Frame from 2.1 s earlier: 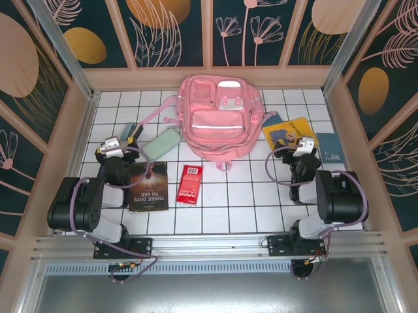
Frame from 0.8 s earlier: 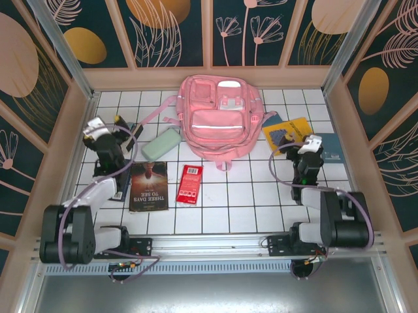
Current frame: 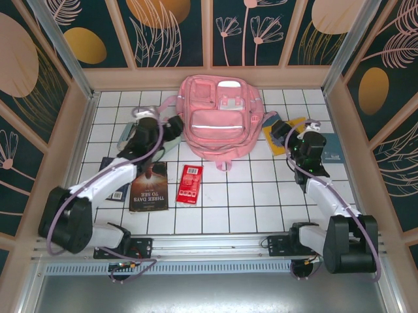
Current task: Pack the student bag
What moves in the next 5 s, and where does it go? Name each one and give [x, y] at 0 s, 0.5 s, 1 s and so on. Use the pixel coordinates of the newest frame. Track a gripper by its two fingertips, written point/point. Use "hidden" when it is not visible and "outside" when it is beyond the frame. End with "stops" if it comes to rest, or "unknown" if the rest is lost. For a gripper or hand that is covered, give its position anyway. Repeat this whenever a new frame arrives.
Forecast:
pink backpack: [220, 118] [220, 118] [219, 118] [214, 119] [205, 125] stops
mint green pencil case: [161, 144] [161, 144] [161, 144] [156, 145] [144, 148] stops
red stationery packet: [189, 185] [189, 185] [189, 185] [187, 188] [182, 194] stops
robot's left gripper: [162, 126]/[178, 119] [212, 136]/[225, 136] [221, 148]/[235, 153] [213, 156]/[214, 156] [202, 165]/[202, 165] [202, 164]/[202, 165] [201, 164]/[202, 165] [202, 163]/[203, 163] [204, 160]/[205, 160] stops
robot's right gripper: [278, 122]/[293, 133] [273, 123]/[290, 133] [270, 126]/[287, 137] [260, 124]/[277, 133] [257, 134]/[263, 137] [250, 137]/[256, 140] [241, 127]/[251, 132] [236, 126]/[244, 132] [236, 132]/[243, 137] [243, 130]/[249, 135] [243, 122]/[250, 128]

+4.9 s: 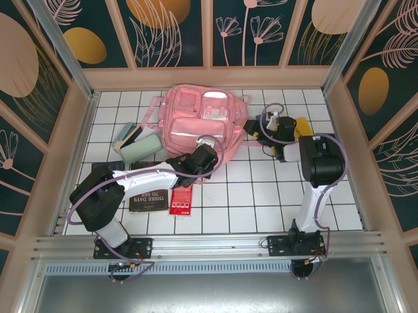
robot's right gripper: [243, 124]/[250, 130] [237, 123]/[244, 129] [239, 128]/[244, 134] [245, 129]/[249, 134] [246, 128]/[250, 133] [243, 122]/[249, 129] [237, 122]/[243, 130] [242, 127]/[247, 134] [243, 126]/[246, 132] [240, 126]/[245, 132] [244, 135]/[249, 136]

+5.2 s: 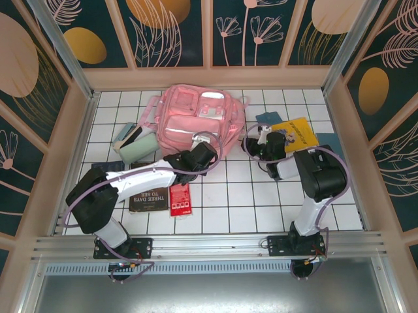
pink backpack: [199, 125] [197, 123] [196, 123] [196, 123] [195, 123] [191, 123] [187, 125] stops
robot's left gripper: [197, 156]/[198, 157] [197, 147]/[198, 147] [197, 147]/[198, 147] [197, 147]/[198, 147] [197, 147]/[198, 147] [191, 142]/[191, 142] stops
robot's right gripper: [243, 139]/[248, 139] [243, 138]/[248, 138] [238, 130]/[243, 130] [239, 129]/[240, 129] [244, 132]/[244, 132] [239, 132]/[246, 130] [232, 130]/[237, 129] [233, 125]/[233, 125] [239, 127]/[239, 127] [234, 127]/[240, 125] [231, 125]/[235, 124]

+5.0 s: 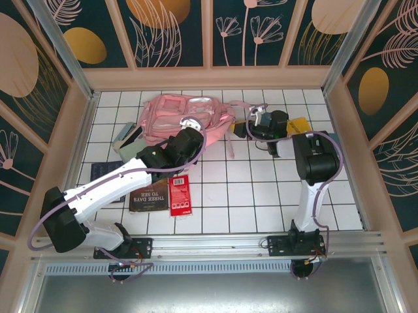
pink backpack: [186, 124] [186, 124] [186, 124] [186, 124] [187, 125] [187, 125] [187, 124] [187, 124] [187, 124] [189, 126] [193, 129]
robot's left gripper: [189, 140]/[189, 140] [188, 140]/[189, 140] [189, 140]/[189, 140] [189, 140]/[189, 140] [190, 142]/[191, 142] [190, 142]/[191, 142] [191, 138]/[192, 139] [191, 139]/[192, 139] [191, 139]/[192, 139] [193, 142]/[193, 142] [198, 153]/[199, 154]
robot's right gripper: [231, 125]/[235, 124] [230, 125]/[233, 125] [231, 126]/[232, 125] [234, 126]/[234, 126] [236, 126]/[238, 125] [232, 124]/[236, 123] [231, 122]/[233, 122] [233, 122]/[234, 121] [231, 123]/[232, 123] [235, 124]/[235, 124] [232, 135]/[232, 135]

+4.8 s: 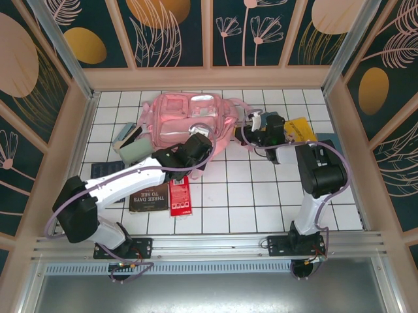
pink backpack: [192, 129] [194, 130] [198, 129] [199, 134] [199, 134] [198, 136] [197, 136] [197, 136] [195, 134] [193, 131] [192, 132]
mint green pencil case: [138, 149] [139, 147] [140, 145] [138, 146] [137, 146] [137, 147] [136, 146] [135, 146] [135, 145] [133, 143] [131, 144]
robot's left gripper: [197, 149]/[198, 150] [198, 155]/[198, 156] [195, 154]/[202, 156] [219, 123]/[226, 124] [230, 132]/[238, 135] [233, 132]/[234, 132] [233, 129]/[233, 129] [234, 128]/[234, 128] [232, 128]/[233, 128] [230, 126]/[231, 126] [207, 112]/[214, 112]
robot's right gripper: [233, 129]/[233, 129] [233, 141]/[233, 141] [230, 148]/[230, 148] [229, 156]/[229, 156] [229, 157]/[229, 157] [229, 160]/[229, 160] [223, 166]/[223, 166] [222, 168]/[222, 168] [194, 179]/[194, 179] [184, 186]/[189, 180] [203, 169]/[211, 165]

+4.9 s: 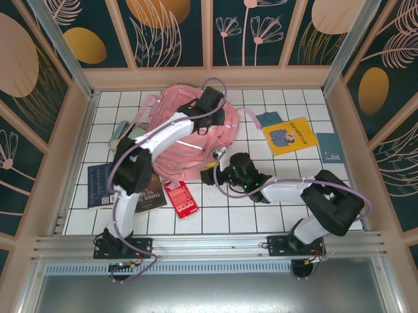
pink backpack: [192, 132] [192, 132] [191, 132] [191, 132] [191, 132] [192, 132] [192, 132] [196, 132] [201, 131] [203, 129] [205, 127]
robot's left gripper: [214, 116]/[220, 116] [182, 148]/[187, 148] [180, 172]/[185, 172] [179, 171]/[187, 173] [182, 172]/[184, 173] [184, 172]/[184, 172] [186, 172]/[187, 172] [184, 171]/[185, 171] [169, 167]/[169, 167] [162, 163]/[162, 163] [162, 158]/[165, 157]
robot's right gripper: [200, 171]/[208, 166] [212, 163]/[221, 161] [213, 162]/[221, 161] [213, 162]/[221, 161] [212, 163]/[221, 161] [210, 163]/[219, 163] [207, 155]/[216, 159] [225, 151]/[225, 151] [241, 144]/[241, 144] [243, 143]/[243, 143] [244, 138]/[247, 139]

